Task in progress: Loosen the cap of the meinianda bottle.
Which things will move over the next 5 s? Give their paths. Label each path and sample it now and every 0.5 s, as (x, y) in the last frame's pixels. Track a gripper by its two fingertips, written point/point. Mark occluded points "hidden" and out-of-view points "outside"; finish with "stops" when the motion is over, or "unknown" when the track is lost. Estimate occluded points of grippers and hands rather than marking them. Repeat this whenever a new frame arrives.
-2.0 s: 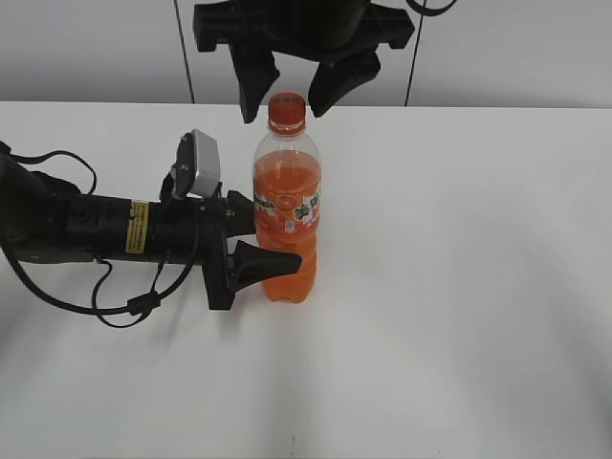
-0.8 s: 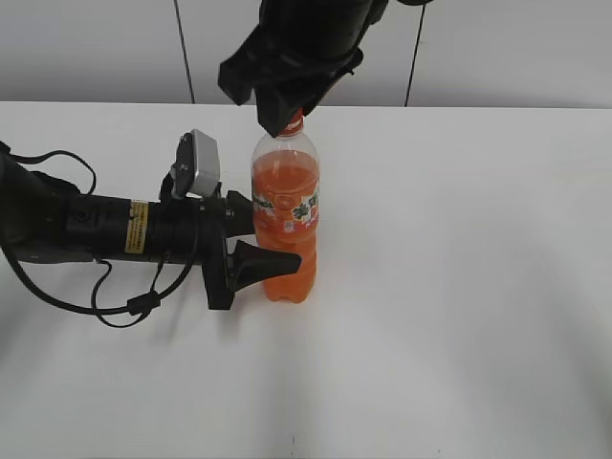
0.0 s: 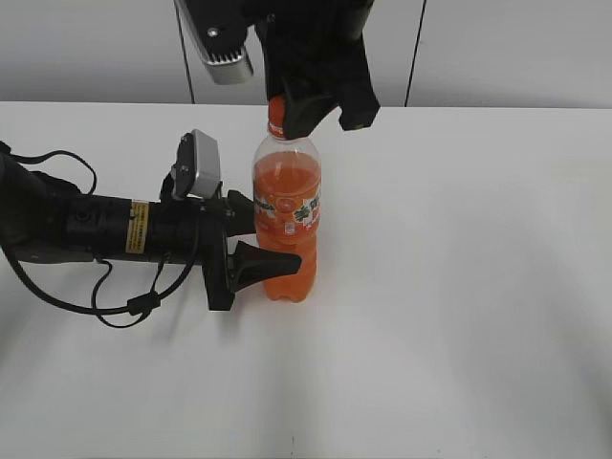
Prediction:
orange bottle cap: (287, 109) (288, 109) (287, 108) (287, 107) (287, 107) (287, 107) (287, 107) (287, 107) (287, 106) (288, 100) (289, 93)
robot's right gripper: (297, 129)/(283, 103) (298, 127)/(281, 101) (298, 128)/(279, 97) (293, 122)/(270, 77) (263, 60)/(306, 36) (252, 82)/(307, 81) (264, 103)/(317, 100) (271, 114)/(307, 111) (277, 118)/(300, 104) (294, 123)/(287, 97) (297, 122)/(284, 96)

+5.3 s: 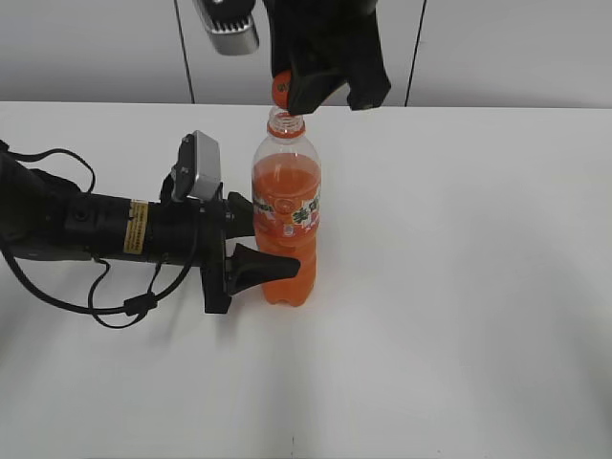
orange soda bottle: (287, 212) (287, 212) (287, 212) (286, 205) (283, 192) (278, 182) stops
orange bottle cap: (290, 89) hidden hidden hidden (568, 138) (507, 219) (485, 238) (475, 241) (470, 241) stops
robot's left gripper: (292, 239)/(297, 268) (292, 241)/(296, 270) (292, 241)/(296, 270) (292, 233)/(297, 261) (285, 211)/(295, 238) (282, 205)/(293, 231) (282, 205)/(293, 231) (282, 205)/(294, 231) (279, 201)/(295, 239) (264, 207)/(278, 244) (228, 218)/(239, 253)
robot's right gripper: (301, 102)/(288, 75) outside outside (555, 12)/(584, 10) (546, 164)/(573, 161) (492, 224)/(514, 221) (469, 243)/(490, 242) (458, 244)/(499, 243) (454, 244)/(498, 244) (450, 219)/(494, 218) (459, 173)/(506, 172)

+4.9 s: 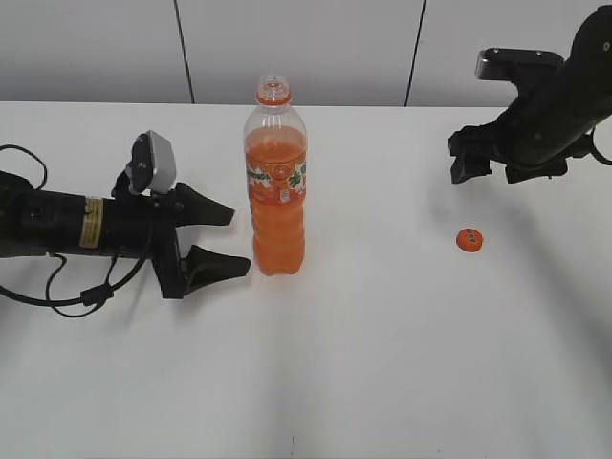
robot's left gripper: (240, 223)/(249, 260) (172, 159)/(194, 192) (21, 131)/(64, 154) outside/(1, 127) outside outside outside outside stops
robot's right gripper: (457, 181)/(503, 180) (472, 111)/(521, 106) (514, 10)/outside (571, 20)/outside outside outside outside outside stops

